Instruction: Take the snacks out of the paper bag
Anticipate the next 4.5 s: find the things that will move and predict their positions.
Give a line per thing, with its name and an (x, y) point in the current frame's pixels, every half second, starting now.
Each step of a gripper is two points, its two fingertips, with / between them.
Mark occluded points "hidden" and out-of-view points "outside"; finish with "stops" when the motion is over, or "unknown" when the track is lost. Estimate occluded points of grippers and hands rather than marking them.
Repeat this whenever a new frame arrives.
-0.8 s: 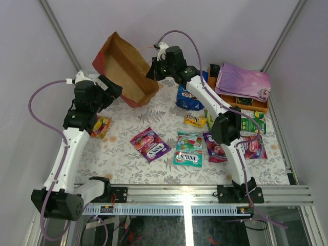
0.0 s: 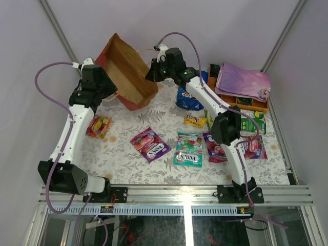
red paper bag: (126, 73) (125, 73) (125, 73) (118, 79) (117, 80) (114, 79) stops
left gripper: (116, 91)/(113, 95) (112, 83)/(109, 86) (108, 74)/(105, 78) (96, 81)/(94, 85) (96, 86)/(93, 91) (89, 67)/(85, 91) (85, 66)/(82, 92) (103, 89)/(98, 105) (125, 93)/(124, 106) (123, 91)/(122, 106)
right gripper: (146, 77)/(150, 80) (149, 75)/(159, 76) (152, 72)/(169, 72) (163, 76)/(179, 75) (163, 78)/(179, 78) (162, 80)/(178, 79) (163, 83)/(178, 82) (170, 86)/(183, 88) (180, 84)/(191, 90) (178, 85)/(189, 91)

